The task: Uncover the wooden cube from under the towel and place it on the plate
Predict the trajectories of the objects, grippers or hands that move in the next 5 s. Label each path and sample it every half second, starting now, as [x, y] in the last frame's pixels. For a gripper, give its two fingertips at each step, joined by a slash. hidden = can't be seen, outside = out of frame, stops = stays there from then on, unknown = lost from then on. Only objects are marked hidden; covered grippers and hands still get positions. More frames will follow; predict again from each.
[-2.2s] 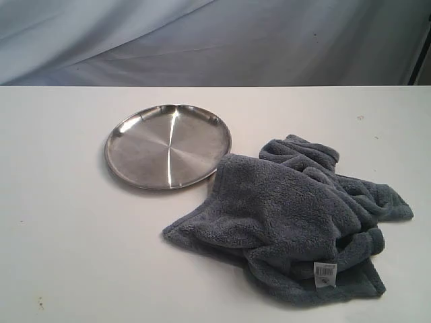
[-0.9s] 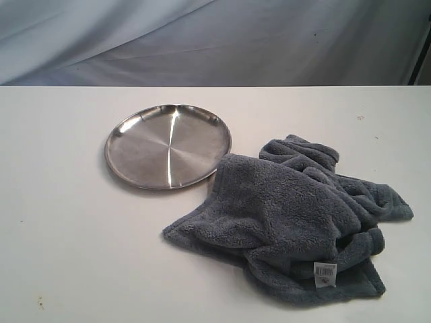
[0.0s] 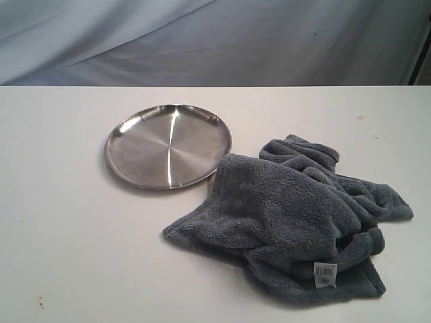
robot's right gripper: outside outside outside outside [399, 279]/[399, 279] [310, 268]/[310, 268] [386, 225]/[386, 225] [354, 160]/[354, 160] [252, 149]/[252, 149] [236, 230]/[236, 230] [362, 266]/[362, 266]

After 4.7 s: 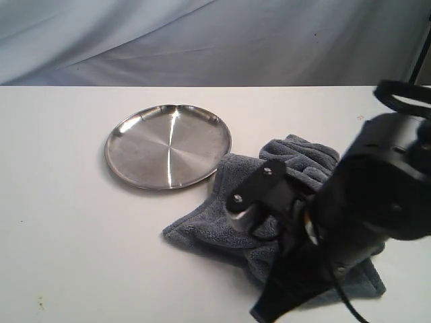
robot's right gripper: [281, 276]/[281, 276] [405, 228]/[405, 228] [325, 157]/[325, 157] [189, 238]/[189, 238] [299, 301]/[299, 301] [384, 212]/[384, 212] [320, 143]/[320, 143] [241, 180]/[241, 180] [297, 235]/[297, 235] [284, 194]/[302, 186] [268, 188]/[310, 165]

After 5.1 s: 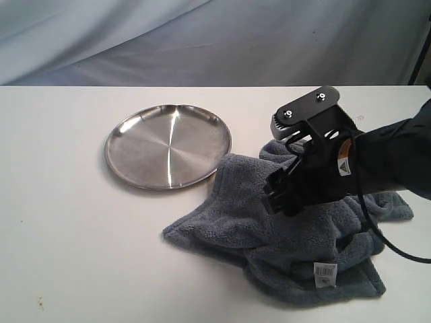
grey towel: [292, 219] [292, 219] [296, 221] [317, 194] [309, 119] [323, 119] [309, 149] [309, 153] [310, 157] [313, 163] [314, 166]
robot's right gripper: [269, 192]/[309, 169] [274, 212]/[310, 191] [295, 210]/[299, 207] [297, 128]/[302, 127] [303, 12]/[310, 8] [308, 48]/[313, 45] [327, 87]/[332, 87] [338, 94]/[343, 93] [315, 80]/[358, 74] [329, 106]/[377, 108] [322, 171]/[376, 174]

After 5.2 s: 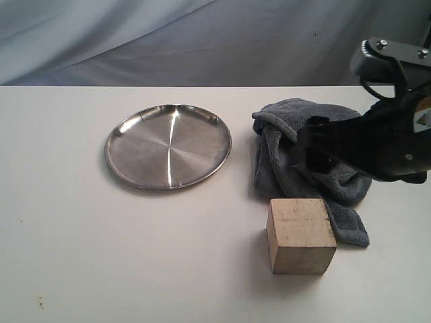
wooden cube: [300, 237] [300, 237] [300, 237] [300, 237] [298, 237] [297, 238] [296, 238] [295, 238] [285, 228] [247, 187] [209, 145]
robot's right gripper: [295, 159]/[359, 165] [265, 193]/[336, 192] [268, 215]/[338, 209] [257, 235]/[323, 226] [258, 235]/[322, 227] [260, 235]/[319, 228] [263, 235]/[316, 229] [263, 235]/[316, 228] [256, 221]/[308, 213] [233, 179]/[284, 168] [187, 113]/[238, 101]

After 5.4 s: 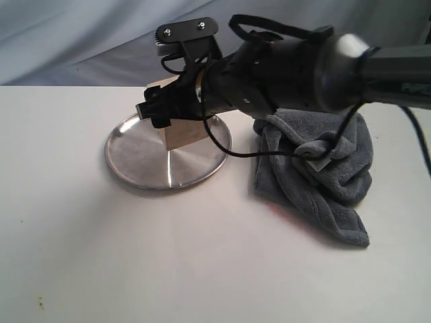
wooden cube: [179, 112] [165, 126] [159, 135] [168, 138] stops
robot's right gripper: [152, 110]/[197, 98] [134, 127]/[174, 114] [136, 134]/[175, 121] [145, 136]/[183, 124] [141, 138]/[186, 124] [134, 107]/[186, 90] [157, 95]/[186, 82] [186, 120]/[187, 120] [183, 124]/[183, 124] [184, 82]/[184, 82] [260, 63]/[260, 63]

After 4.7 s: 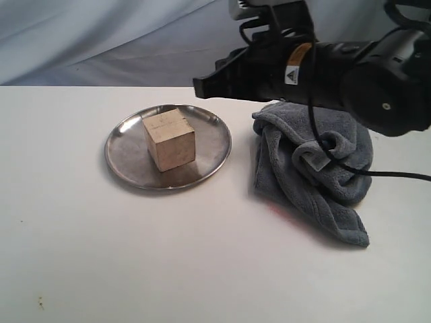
robot's right gripper: [219, 68]/[219, 68] [316, 26]/[316, 26] outside outside outside outside outside outside outside outside outside

